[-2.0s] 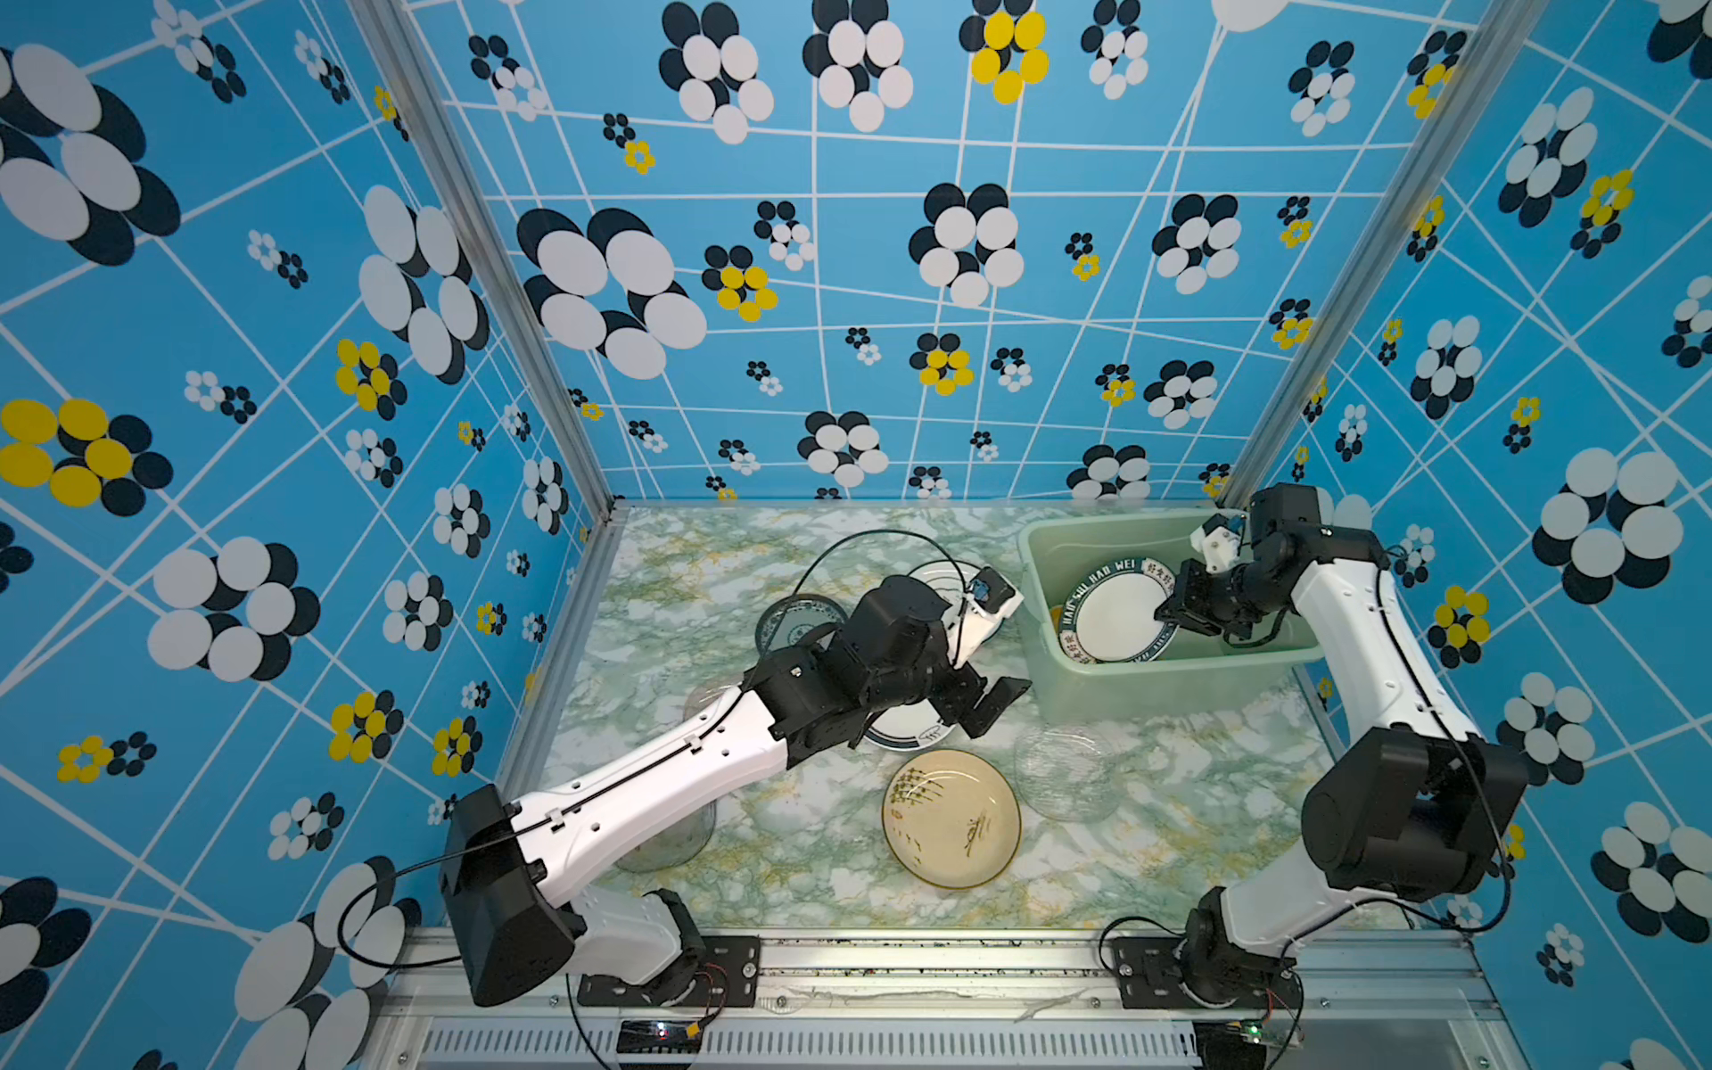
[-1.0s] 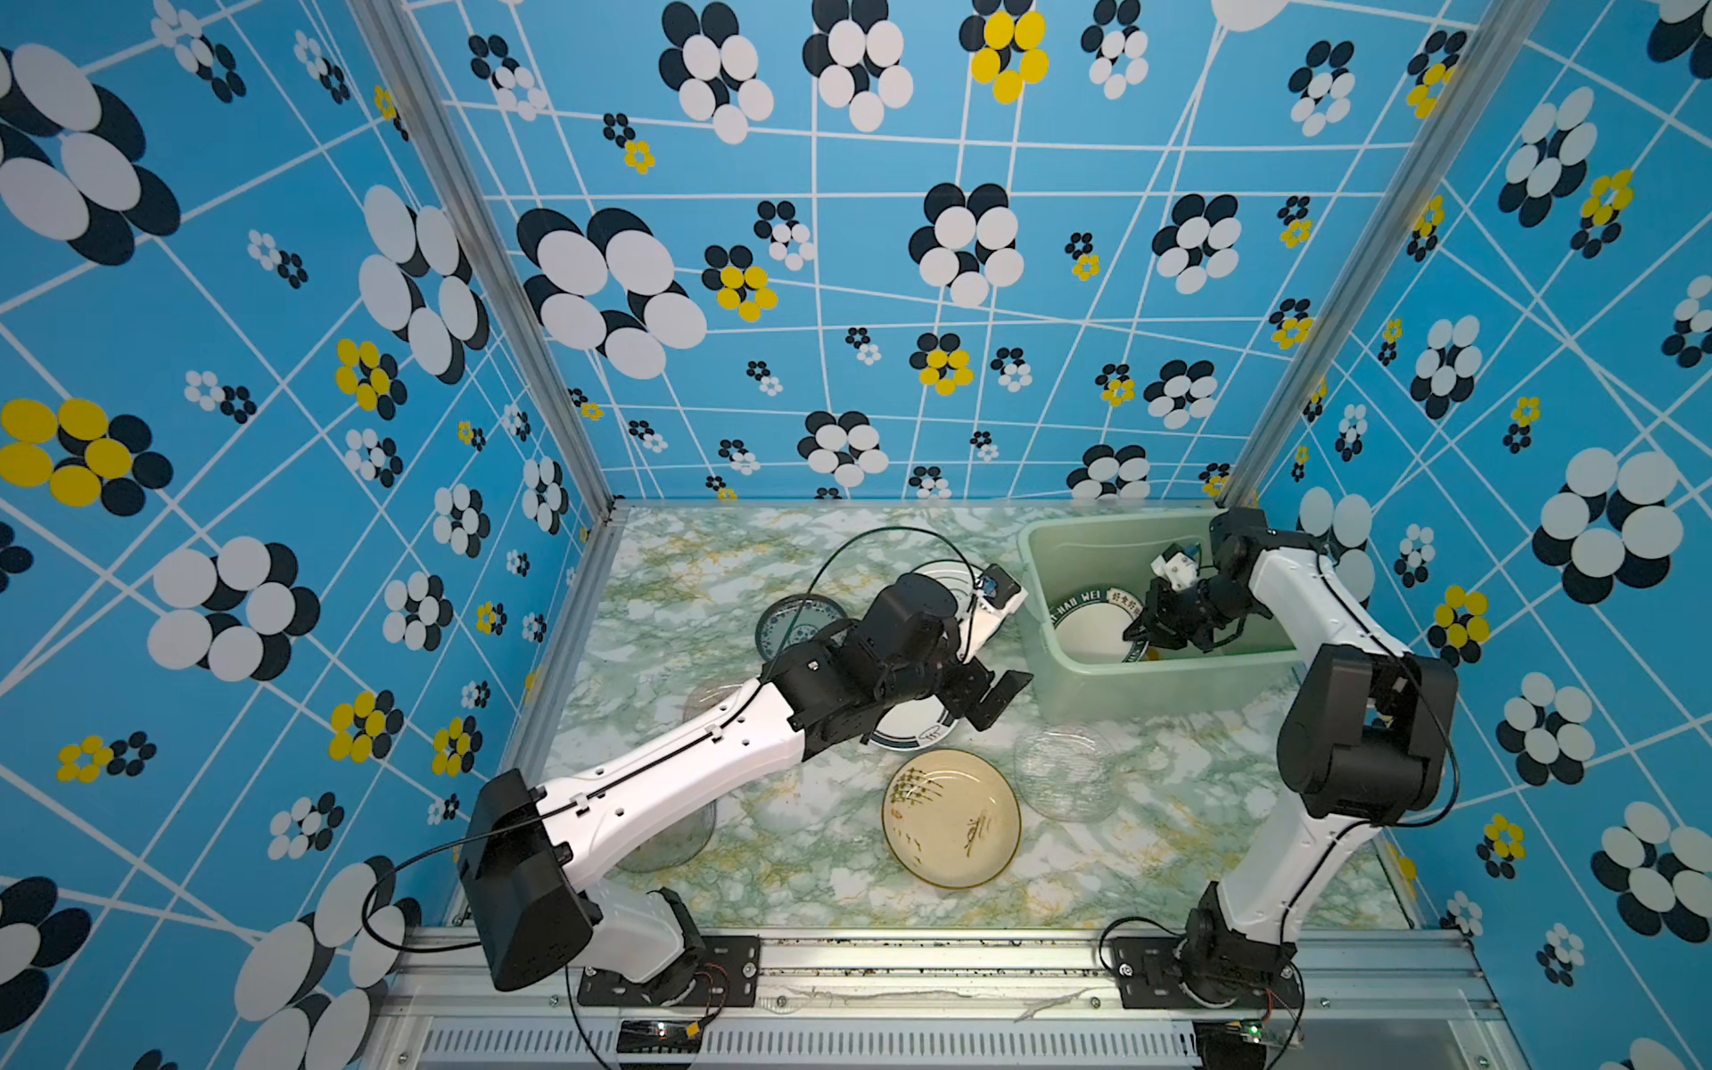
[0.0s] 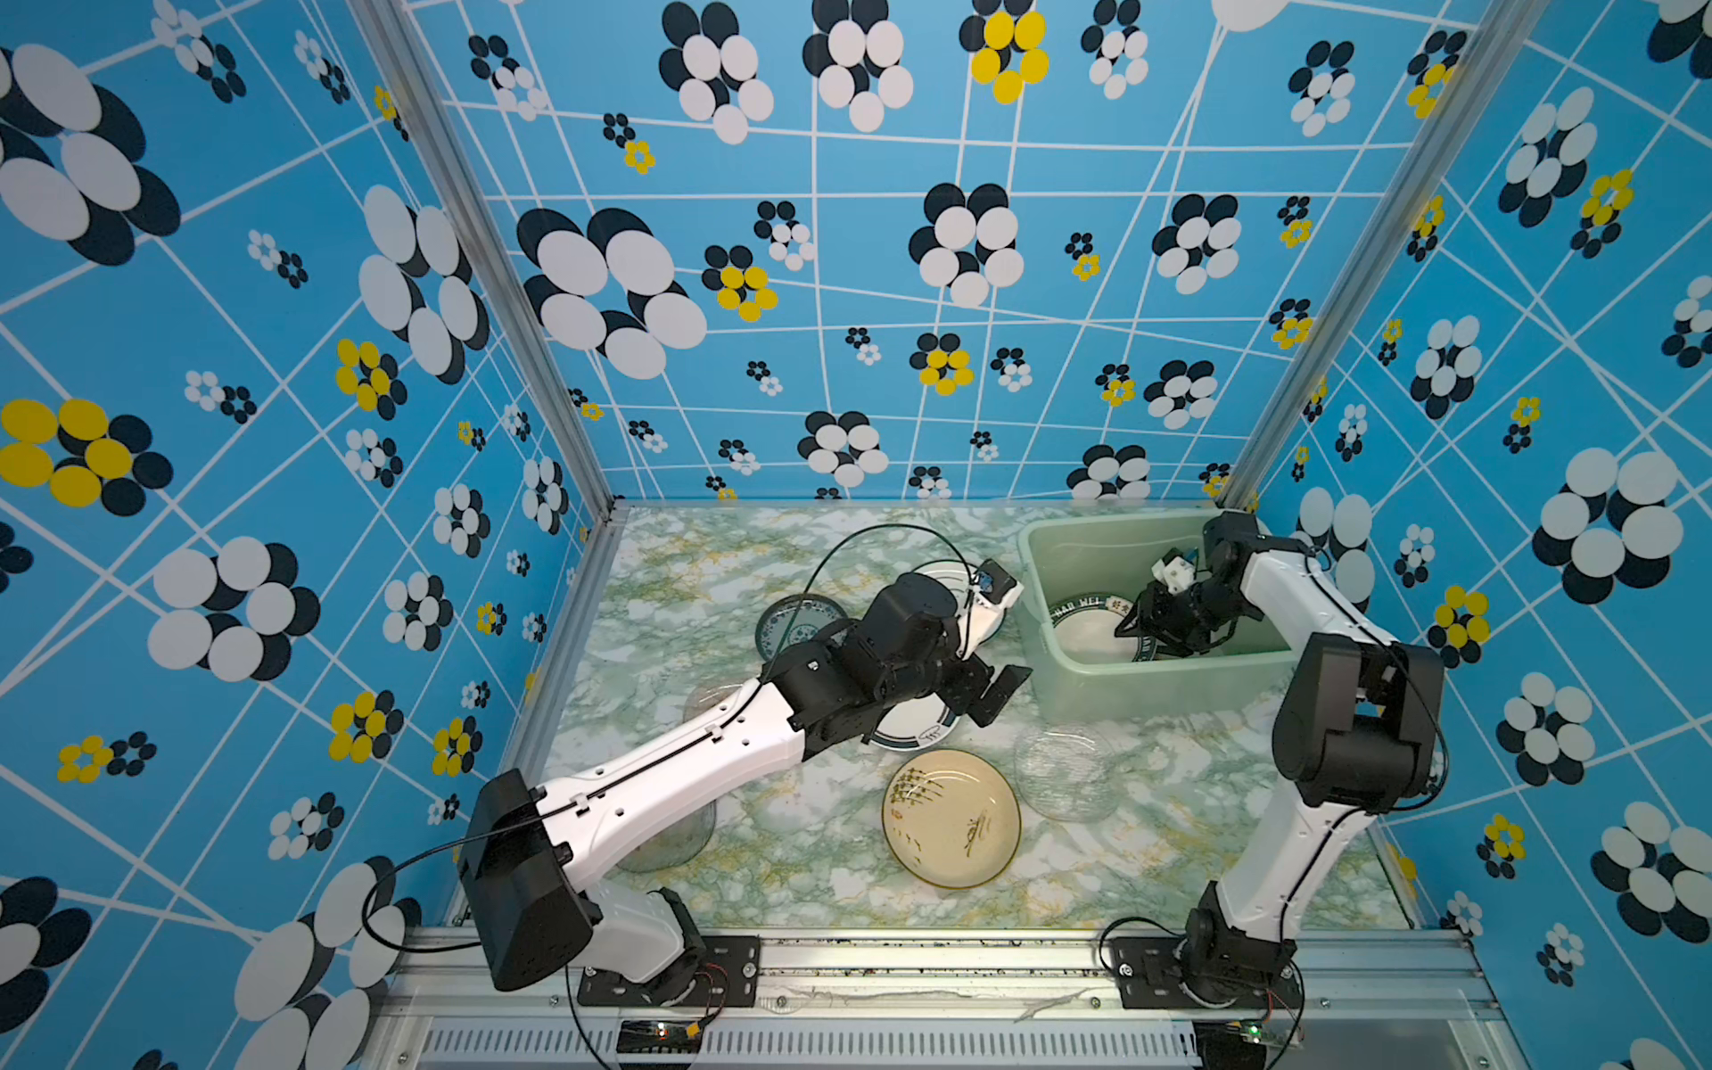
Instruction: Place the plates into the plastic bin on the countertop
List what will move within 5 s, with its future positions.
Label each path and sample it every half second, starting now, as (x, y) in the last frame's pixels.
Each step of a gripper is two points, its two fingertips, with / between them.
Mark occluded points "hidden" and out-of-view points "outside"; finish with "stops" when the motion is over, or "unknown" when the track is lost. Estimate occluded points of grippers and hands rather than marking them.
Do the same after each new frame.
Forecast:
robot's left gripper: (971, 616)/(1028, 673) (967, 614)/(1026, 668) (962, 610)/(1022, 661) (954, 607)/(1015, 657) (919, 600)/(984, 645) (857, 588)/(928, 618) (781, 647)/(847, 633) (800, 733)/(855, 701) (818, 740)/(861, 708) (830, 729)/(865, 702) (844, 713)/(868, 695)
robot's right gripper: (1116, 633)/(1137, 646) (1108, 636)/(1138, 652) (1097, 642)/(1142, 656) (1096, 656)/(1150, 666) (1099, 645)/(1163, 657) (1113, 588)/(1179, 605) (1110, 578)/(1151, 607) (958, 706)/(1002, 722) (922, 677)/(978, 693) stops

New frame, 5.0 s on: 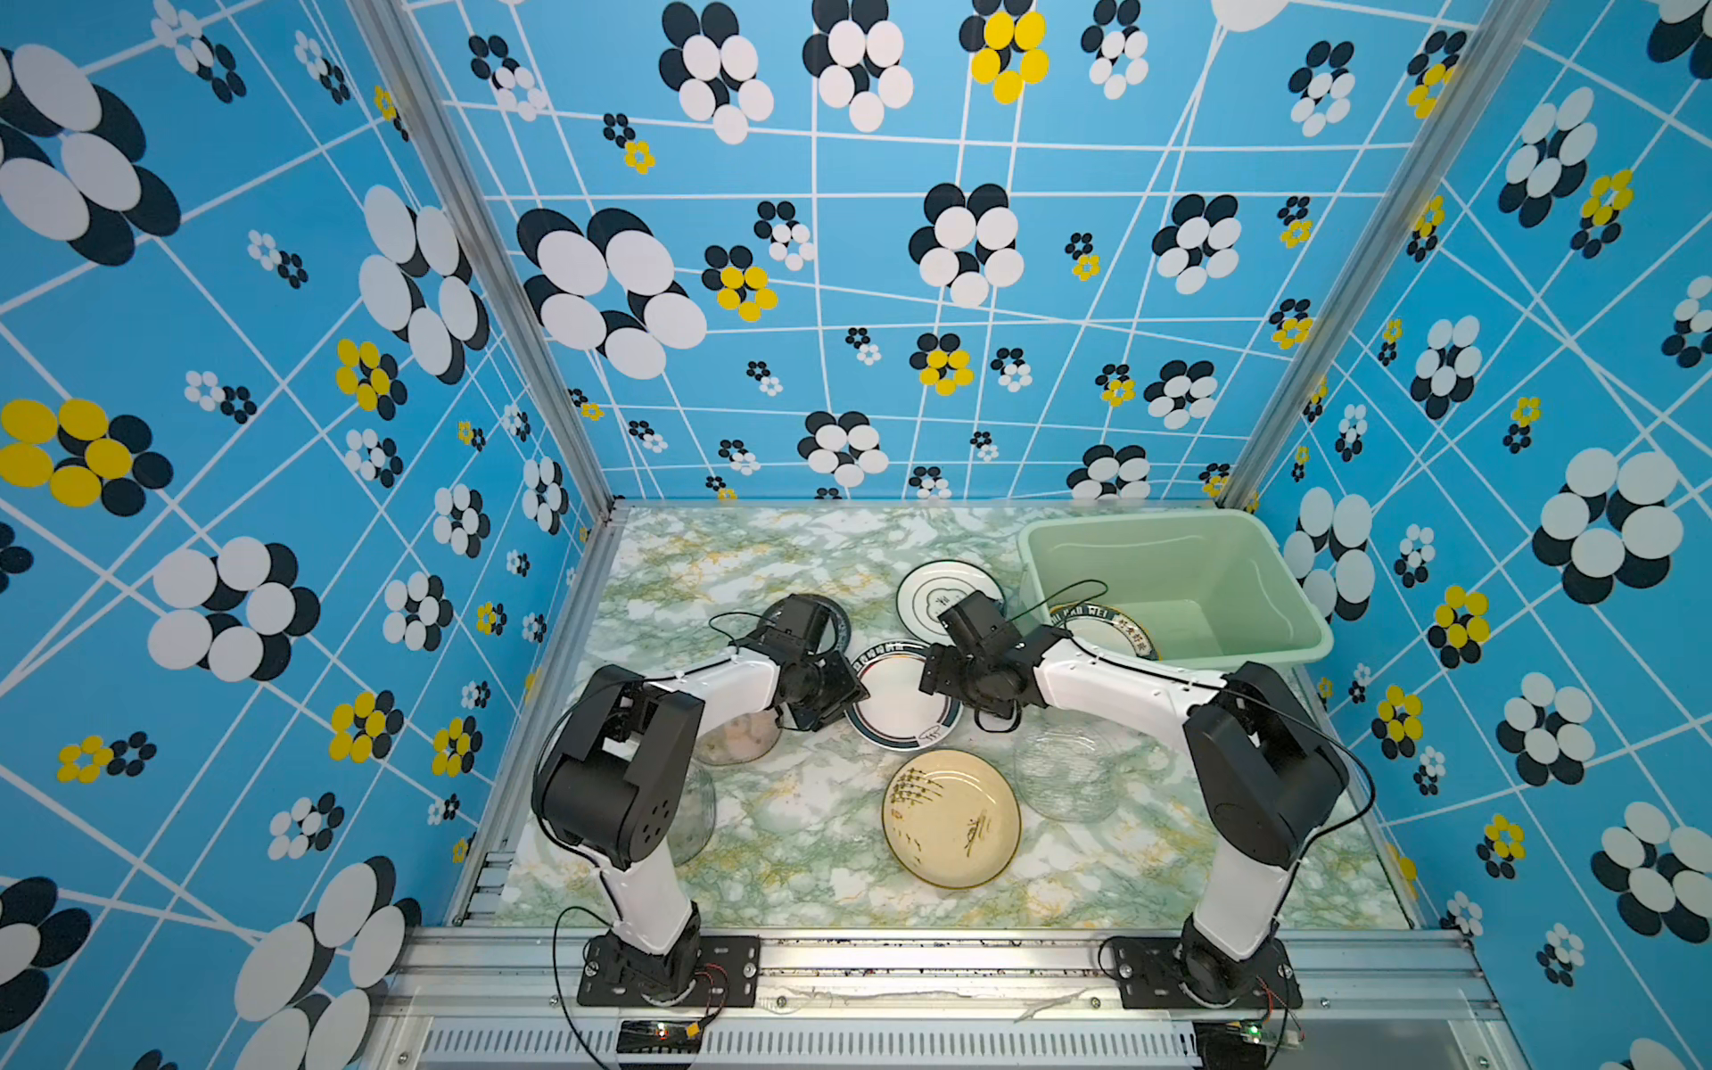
white plate with green and red rim: (902, 695) (902, 695) (896, 695) (886, 692) (878, 680) (873, 663) (875, 636) (977, 577) (1090, 559) (1142, 560) (1153, 569)
robot's left gripper: (844, 713)/(868, 695) (850, 711)/(859, 705) (849, 708)/(855, 703) (838, 718)/(843, 713) (832, 717)/(838, 711) (830, 710)/(836, 704) (828, 705)/(850, 684) (775, 651)/(827, 626) (778, 635)/(846, 629) (853, 616)/(921, 657) (876, 624)/(937, 675)
robot's right gripper: (925, 678)/(977, 696) (912, 686)/(958, 702) (916, 688)/(953, 702) (913, 673)/(938, 686) (903, 661)/(921, 673) (895, 657)/(904, 663) (890, 637)/(894, 639) (992, 564)/(997, 566) (1129, 545)/(1133, 548) (1156, 567)/(1160, 571) (1179, 563)/(1184, 567)

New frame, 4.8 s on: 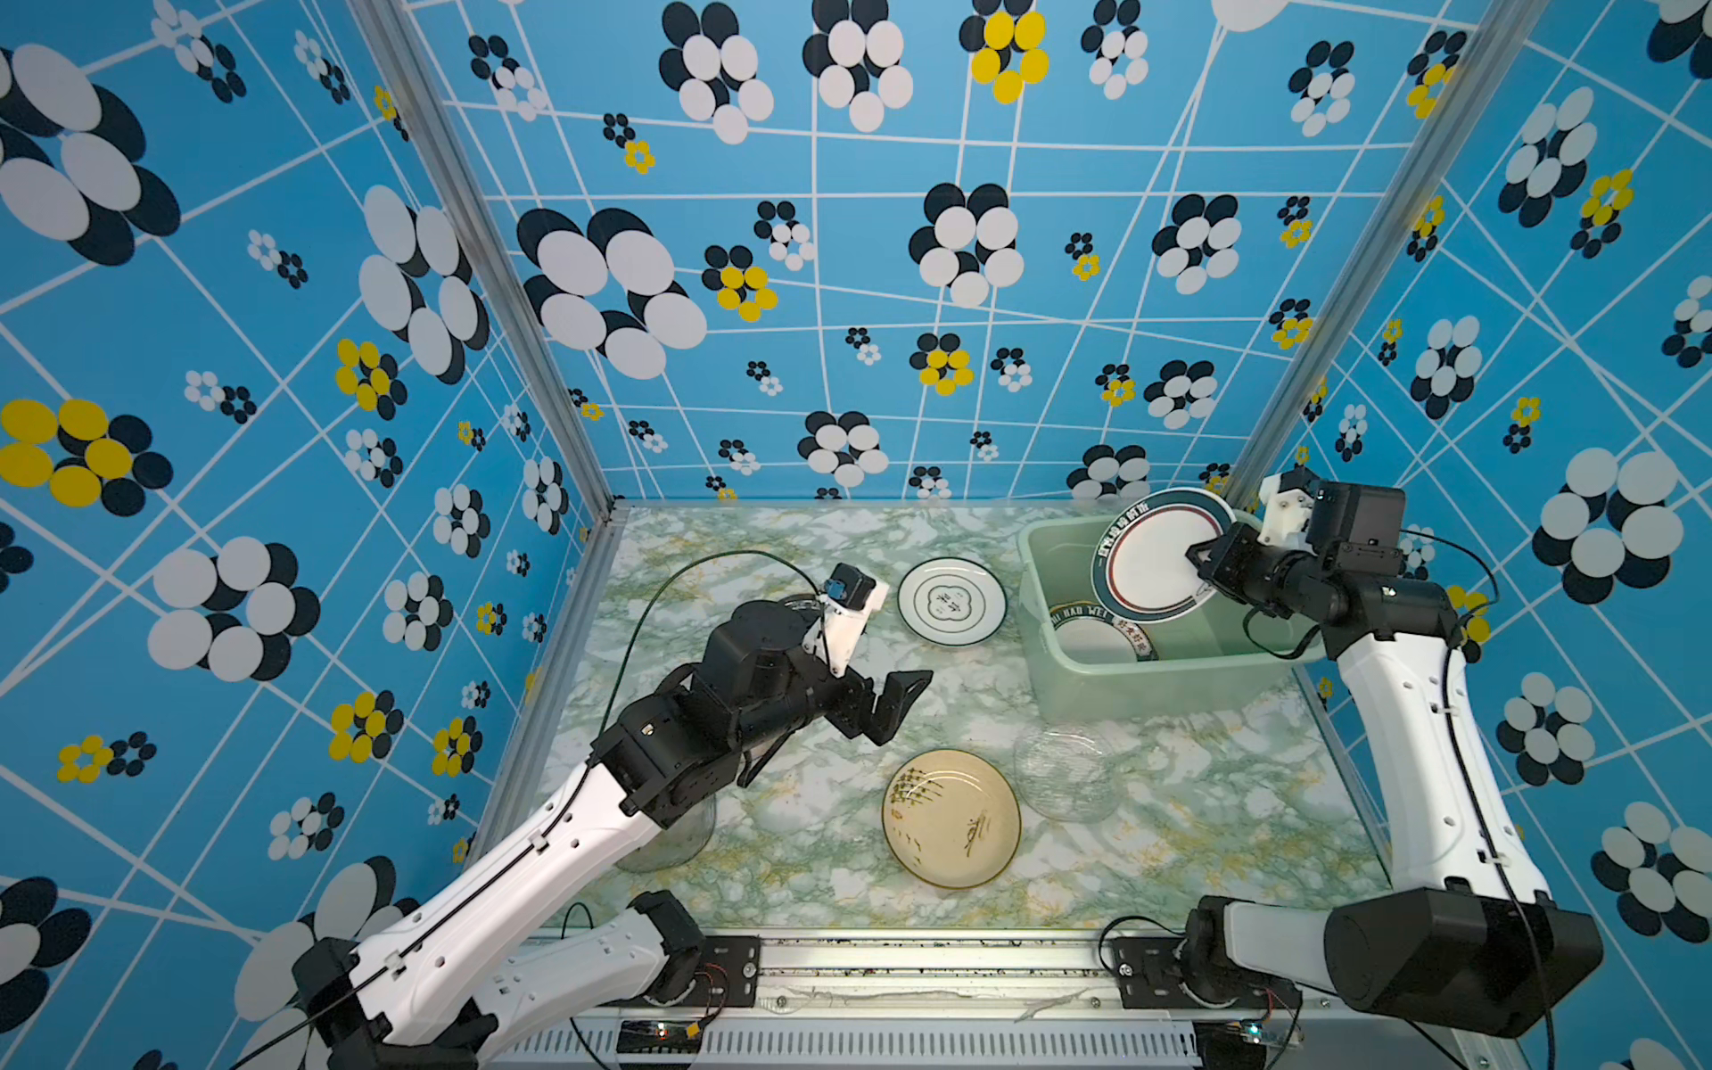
white plate with green and red rim: (1164, 554) (1137, 591) (1124, 614) (1116, 624) (1110, 632) (1105, 637) (1091, 645) stops
robot's left gripper: (867, 628)/(930, 676) (898, 623)/(957, 678) (939, 618)/(1001, 666) (943, 603)/(1008, 650) (948, 608)/(1012, 655) (952, 604)/(1016, 650) (958, 598)/(1022, 644) (951, 595)/(1016, 639) (923, 576)/(994, 616) (906, 576)/(977, 615) (879, 579)/(950, 615)
robot's right gripper: (1189, 552)/(1194, 555) (1161, 583)/(1166, 586) (1141, 610)/(1146, 612) (1137, 620)/(1141, 623) (1134, 628)/(1153, 636) (1128, 627)/(1162, 640) (1123, 631)/(1167, 646) (1136, 603)/(1194, 622) (1155, 592)/(1201, 626) (1145, 603)/(1182, 642) (1122, 613)/(1155, 650)

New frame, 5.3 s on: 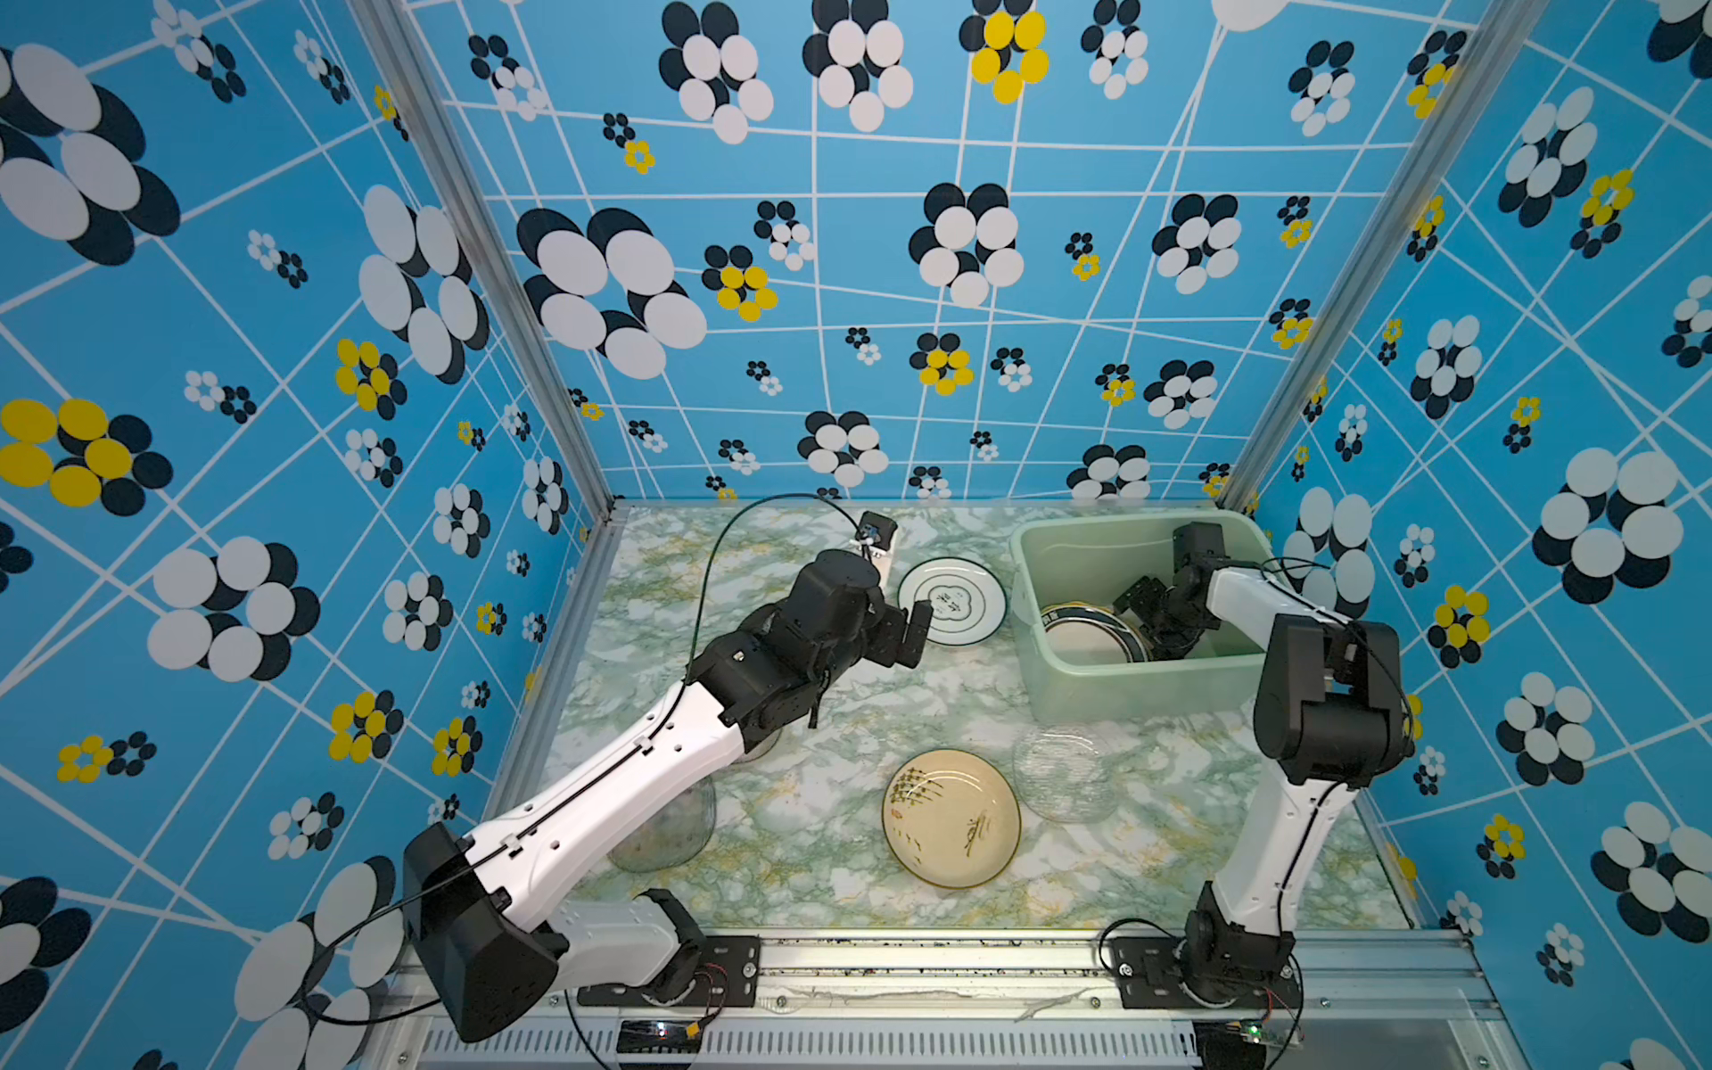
white plate with thin rim and central characters: (950, 602) (950, 602) (950, 602) (950, 602) (950, 602) (950, 601) (947, 600) (929, 627) (913, 635) (899, 640) (888, 635)
robot's left gripper: (854, 578)/(927, 606) (827, 593)/(897, 598) (853, 634)/(911, 614) (885, 636)/(928, 610) (899, 639)/(929, 617) (914, 626)/(927, 616) (909, 622)/(911, 620) (887, 652)/(889, 649) (877, 656)/(879, 653) (865, 677)/(867, 674) (853, 677)/(853, 674)
robot's right gripper: (1116, 614)/(1149, 650) (1152, 537)/(1195, 579) (1071, 513)/(1119, 540) (989, 659)/(1036, 663) (939, 733)/(985, 707) (941, 729)/(986, 704) (946, 727)/(994, 704) (947, 700)/(999, 691) (928, 675)/(973, 699) (915, 666)/(949, 702) (923, 668)/(956, 706)

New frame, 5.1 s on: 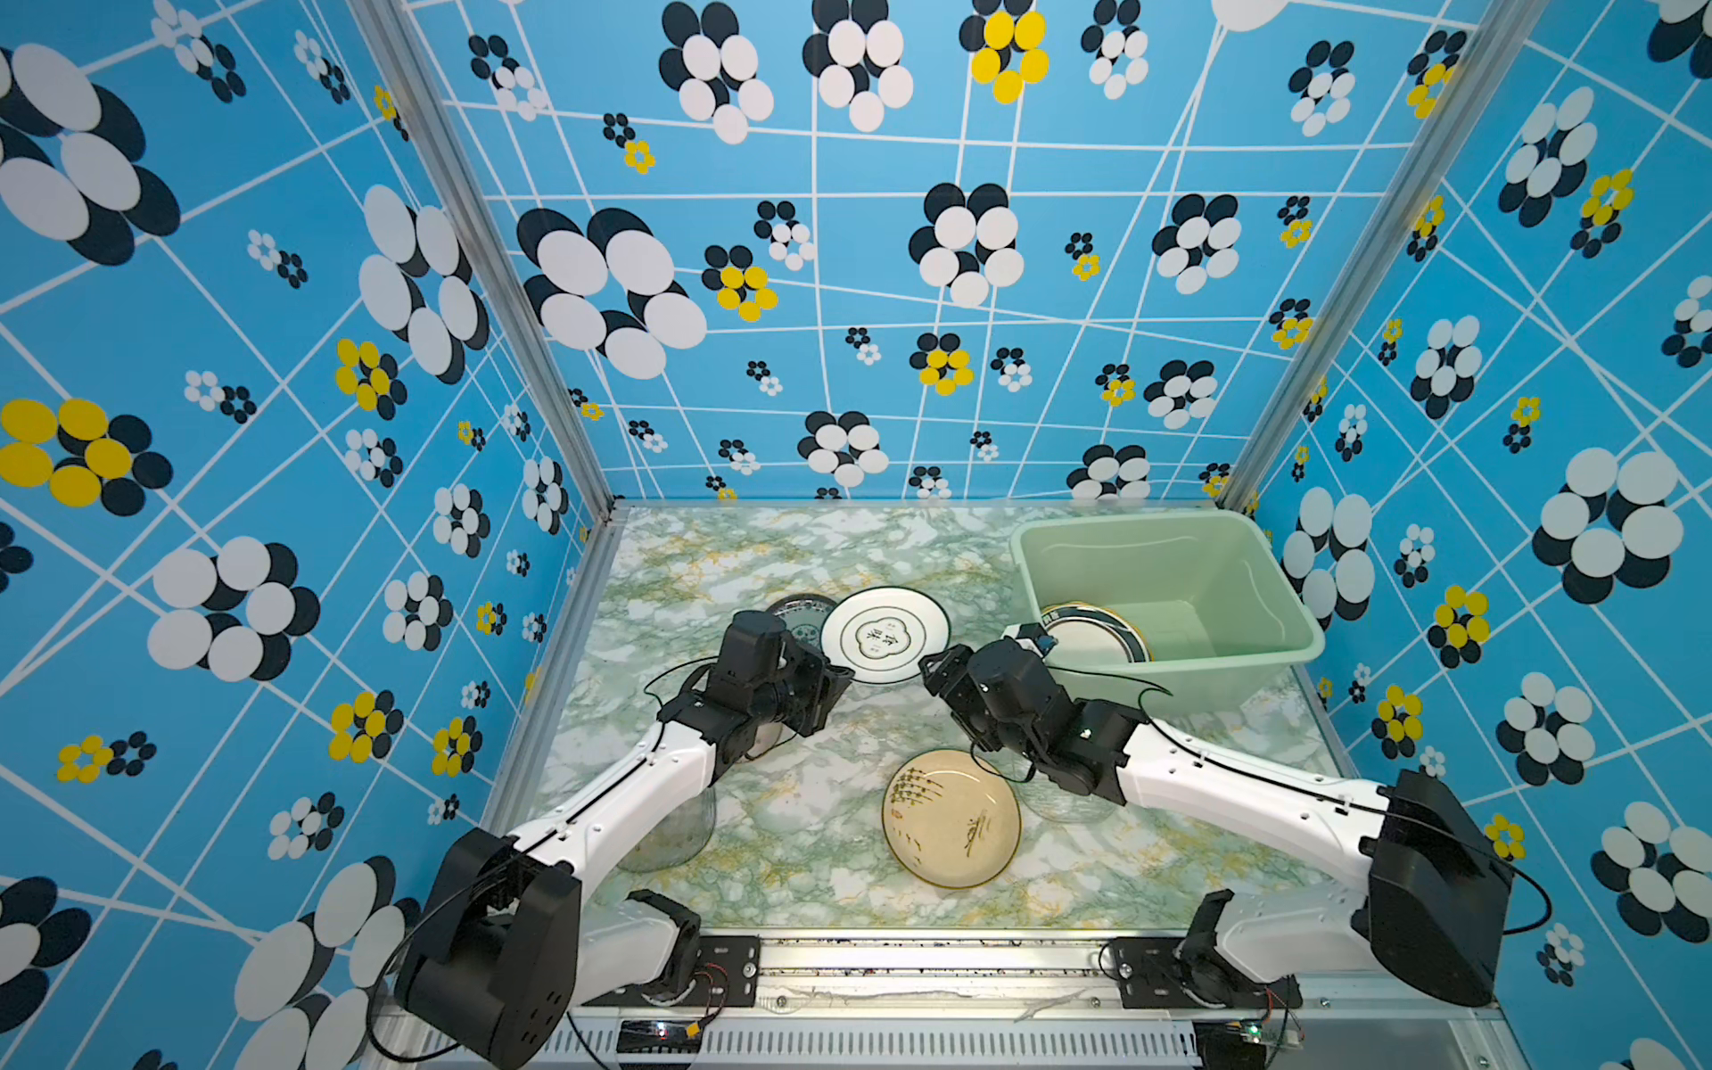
white plate with thin rim and central characters: (885, 634) (876, 646) (874, 644) (874, 638) (925, 611) (1040, 566) (1124, 578) (1114, 605) (1111, 617) (1111, 625) (1104, 632)
robot's left gripper: (851, 676)/(852, 672) (843, 690)/(844, 686) (841, 692)/(842, 688) (840, 695)/(843, 686) (821, 675)/(843, 619) (803, 616)/(850, 605) (870, 599)/(926, 606) (953, 616)/(1017, 644) (971, 638)/(1037, 665) stops
robot's right gripper: (923, 661)/(954, 698) (909, 652)/(931, 677) (892, 634)/(899, 645) (891, 639)/(894, 643) (930, 607)/(933, 610) (1063, 562)/(1067, 564) (1151, 563)/(1155, 566) (1134, 596)/(1138, 598) (1129, 608)/(1132, 610) (1130, 618)/(1136, 621) (1131, 617)/(1145, 625)

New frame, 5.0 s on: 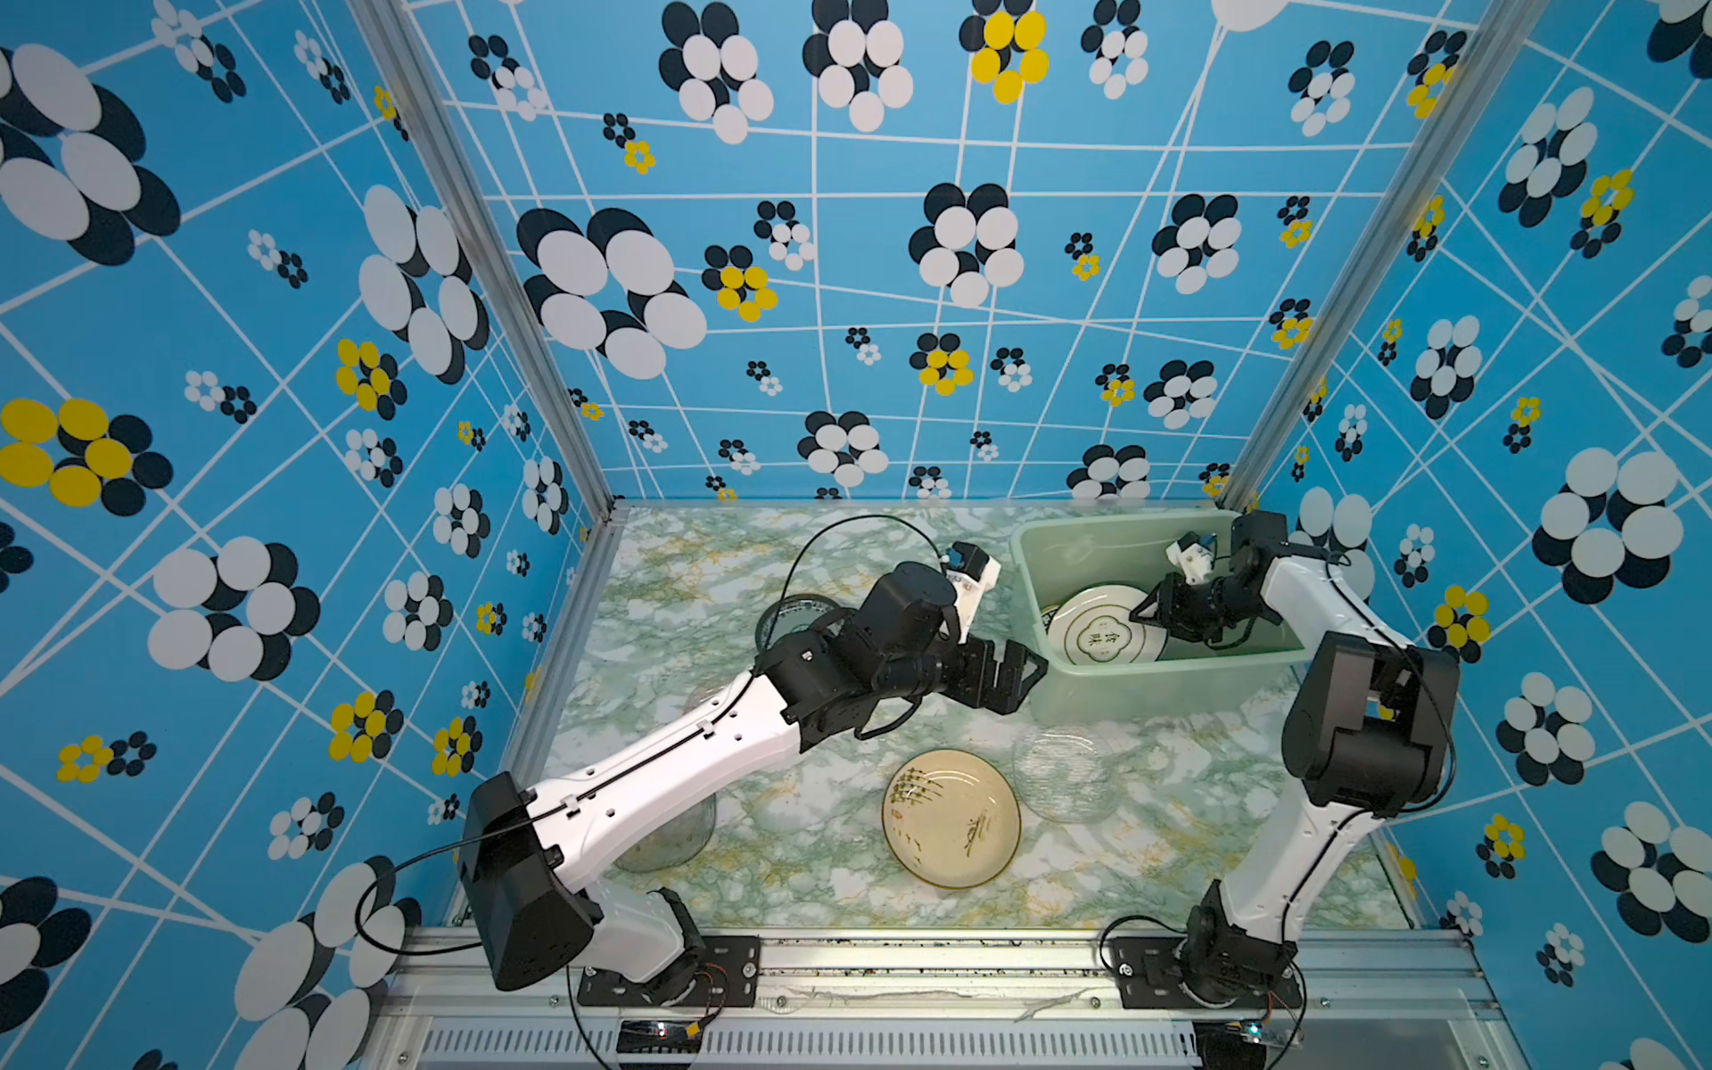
robot's left gripper: (978, 644)/(1045, 668) (976, 645)/(1044, 665) (975, 645)/(1043, 664) (971, 646)/(1039, 663) (908, 607)/(977, 620) (850, 587)/(921, 593) (727, 583)/(803, 578) (789, 682)/(847, 662) (844, 734)/(905, 759) (876, 723)/(930, 758) (903, 724)/(946, 766)
robot's right gripper: (1131, 617)/(1145, 625) (1132, 624)/(1157, 636) (1111, 630)/(1139, 639) (1103, 628)/(1143, 635) (1100, 617)/(1149, 623) (1103, 620)/(1151, 626) (1127, 545)/(1176, 552) (1076, 668)/(1113, 682) (1028, 778)/(1069, 799) (1021, 800)/(1061, 833) (1007, 816)/(1044, 858)

